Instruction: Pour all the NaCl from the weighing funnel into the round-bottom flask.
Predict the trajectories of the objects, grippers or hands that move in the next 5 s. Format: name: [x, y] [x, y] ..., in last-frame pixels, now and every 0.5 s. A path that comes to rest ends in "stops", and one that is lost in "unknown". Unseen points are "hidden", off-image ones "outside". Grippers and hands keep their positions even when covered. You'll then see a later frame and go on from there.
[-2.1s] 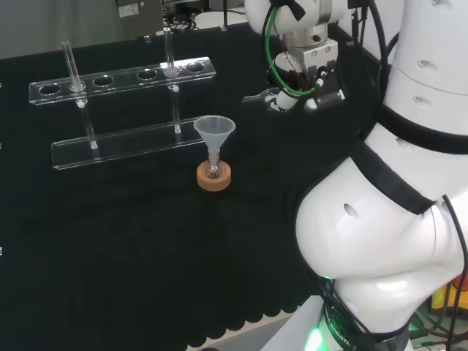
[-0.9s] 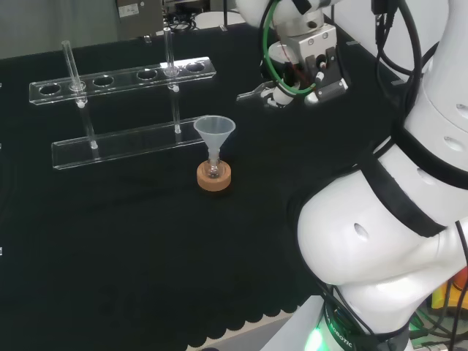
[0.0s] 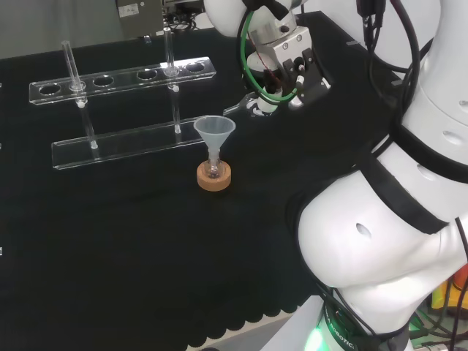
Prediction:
clear glass weighing funnel: [243, 104] [238, 108] [237, 111] [236, 111] [233, 111] [230, 110] [230, 111] [231, 113] [230, 114] stops
robot's hand: [260, 109] [256, 112] [255, 114] [253, 112] [252, 110] [249, 108] [252, 106] [252, 103] [252, 102] [251, 101] [250, 98]

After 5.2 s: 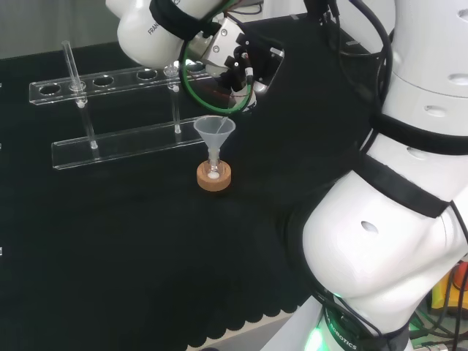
robot's hand: [249, 98] [245, 98] [244, 98] [241, 96] [238, 97] [236, 97] [234, 95] [237, 94] [241, 93] [245, 92] [247, 93]

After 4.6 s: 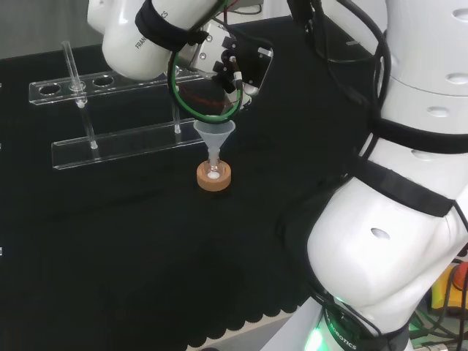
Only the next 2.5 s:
clear glass weighing funnel: [224, 115] [223, 111] [226, 97] [228, 94] [231, 91] [233, 88]
robot's hand: [245, 93] [246, 93] [247, 90] [229, 94] [222, 96] [254, 87]

